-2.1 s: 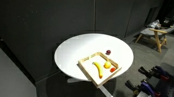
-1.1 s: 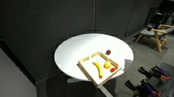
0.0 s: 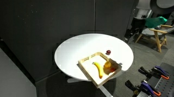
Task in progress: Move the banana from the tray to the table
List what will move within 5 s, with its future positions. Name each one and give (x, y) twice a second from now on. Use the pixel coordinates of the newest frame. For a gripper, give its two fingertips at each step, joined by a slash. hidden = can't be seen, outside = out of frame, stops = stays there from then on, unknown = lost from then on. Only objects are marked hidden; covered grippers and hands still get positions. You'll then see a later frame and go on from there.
gripper: (135, 39)/(127, 42) (129, 44)/(121, 47) (125, 47)/(117, 51) (124, 49)/(116, 53) (123, 49)/(115, 53) (124, 49)/(115, 53) (123, 51)/(114, 54) (121, 53)/(111, 56) (117, 55)/(107, 57) (113, 57)/(103, 59) (110, 60)/(101, 62)

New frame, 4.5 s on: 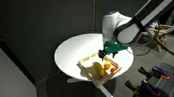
gripper: (113, 57)/(104, 59) (110, 59)/(101, 62) (110, 61)/(100, 64) (108, 63)/(99, 66) (108, 64)/(99, 67) (107, 64)/(98, 66) (106, 64)/(98, 67) (106, 65)/(97, 68) (106, 65)/(97, 68) (105, 66)/(98, 68) (103, 67)/(100, 68)

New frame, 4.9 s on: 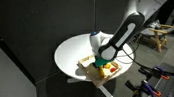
yellow banana: (100, 69) (101, 68) (101, 66) (104, 62) (107, 57) (111, 52) (116, 49) (121, 45) (124, 44) (124, 46) (123, 48)
gripper: (104, 67)/(100, 68) (104, 67)/(100, 68) (104, 64)/(100, 66) (104, 61)/(100, 63) (108, 56)/(105, 57) (115, 51)/(111, 53) (120, 47)/(117, 49) (124, 45)/(121, 46) (128, 44)/(124, 45) (126, 47)/(123, 47) (125, 48)/(122, 49)

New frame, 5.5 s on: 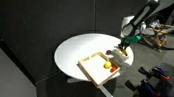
yellow banana: (122, 50) (121, 52) (121, 53) (120, 54) stops
gripper: (125, 50)/(122, 51) (124, 51)/(121, 52) (123, 52)/(120, 53) (124, 52)/(120, 53) (124, 51)/(118, 53) (122, 50)/(116, 52) (123, 49)/(116, 51) (124, 47)/(117, 50) (123, 46)/(116, 50) (118, 49)/(112, 53) (116, 51)/(109, 56)

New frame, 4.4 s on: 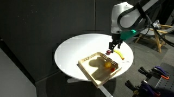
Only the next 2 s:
gripper: (119, 48)/(113, 52) (116, 51)/(110, 55) (116, 50)/(108, 54) (120, 48)/(112, 52) (125, 45)/(117, 50)

